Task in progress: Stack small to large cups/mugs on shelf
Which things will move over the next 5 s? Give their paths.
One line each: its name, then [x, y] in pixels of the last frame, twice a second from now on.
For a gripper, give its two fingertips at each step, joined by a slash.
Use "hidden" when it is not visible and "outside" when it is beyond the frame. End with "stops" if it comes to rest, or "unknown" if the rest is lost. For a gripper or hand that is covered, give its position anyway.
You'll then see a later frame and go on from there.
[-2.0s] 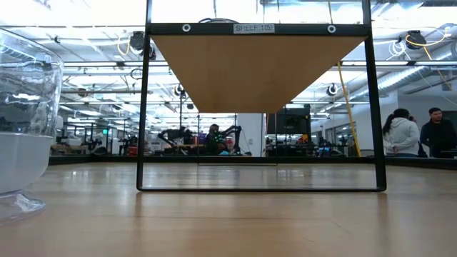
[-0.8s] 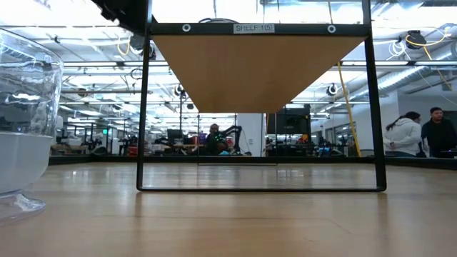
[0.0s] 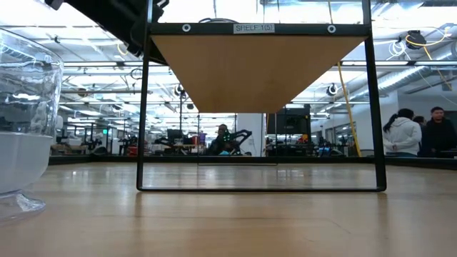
purple mug with steel rim: [218, 51] [208, 33] [193, 30] [196, 27] [199, 26] [204, 34] [207, 45] [211, 47] [219, 45] [223, 43] [226, 42]
robot's left gripper: [184, 65]/[186, 65] [183, 60]/[185, 59] [184, 53]/[185, 53] [186, 48]/[186, 48] [182, 38]/[182, 38] [181, 47]/[182, 47] [186, 59]/[186, 59] [185, 63]/[191, 61] [188, 62]/[198, 59] [186, 60]/[195, 56] [173, 52]/[177, 47]
robot's right gripper: outside outside outside outside outside outside/[301, 5] outside outside outside outside outside/[247, 5]

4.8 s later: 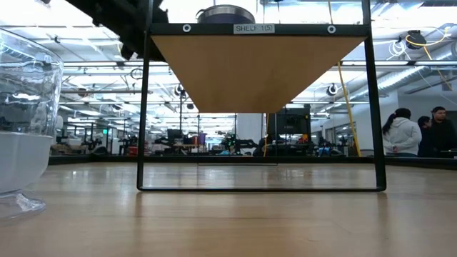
purple mug with steel rim: [226, 42] [226, 42] [223, 46] [222, 47] [221, 49] [221, 49] [218, 49] [211, 49] stops
robot's left gripper: [181, 61]/[187, 56] [162, 34]/[164, 27] [146, 36]/[146, 30] [146, 37]/[145, 31] [146, 37]/[146, 31] [146, 37]/[146, 31] [146, 37]/[146, 31] [146, 37]/[146, 31] [142, 52]/[142, 48] [143, 53]/[142, 48] [143, 44]/[141, 37]
robot's right gripper: outside/[264, 2] [219, 6]/[226, 18] [220, 47]/[224, 51] [231, 29]/[234, 35] [255, 58]/[259, 60] [251, 59]/[255, 60] [247, 55]/[251, 57] [244, 51]/[247, 53] [267, 19]/[270, 23] outside outside

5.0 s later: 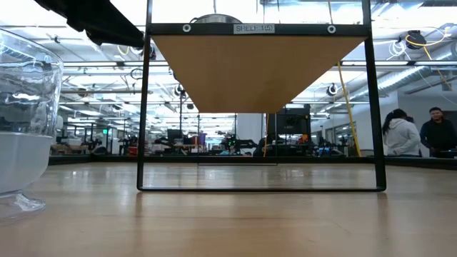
robot's left gripper: [143, 44]/[141, 37] [140, 41]/[135, 33] [133, 35]/[126, 26] stops

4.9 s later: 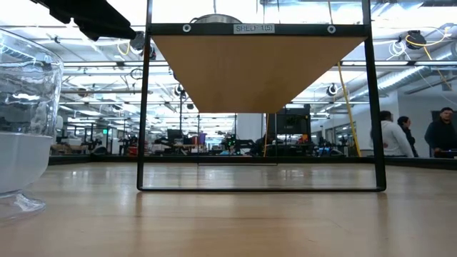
glossy dark blue mug: hidden hidden [444, 37] [402, 32] [358, 31] [320, 31] [298, 28] [292, 23] [297, 24] [297, 31] [293, 40]
robot's right gripper: outside outside outside [385, 4]/[385, 5] [342, 10]/[342, 11] [305, 8]/[306, 9] outside outside outside [295, 14]/[295, 15] [284, 21]/[284, 22]

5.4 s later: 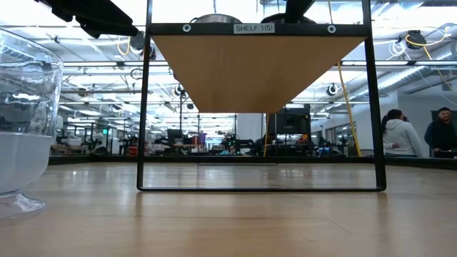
robot's left gripper: [136, 32]/[130, 24] [137, 32]/[130, 24] [137, 32]/[130, 24] [136, 33]/[130, 25] [137, 32]/[130, 24] [137, 32]/[130, 24] [136, 32]/[130, 24] [137, 32]/[130, 24] [136, 32]/[130, 25] [135, 32]/[128, 23] [117, 19]/[105, 4]
robot's right gripper: [280, 33]/[280, 34] [272, 31]/[272, 33] [264, 26]/[264, 30] outside [321, 8]/[322, 13] [306, 48]/[308, 50] [292, 52]/[295, 54] [286, 53]/[290, 55] [284, 34]/[288, 38] outside outside

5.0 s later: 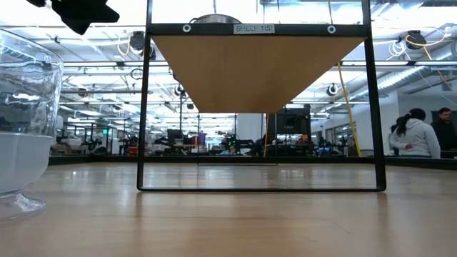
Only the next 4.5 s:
robot's left gripper: [117, 19]/[105, 4] [106, 27]/[90, 11] [51, 13]/outside outside outside outside outside outside outside outside

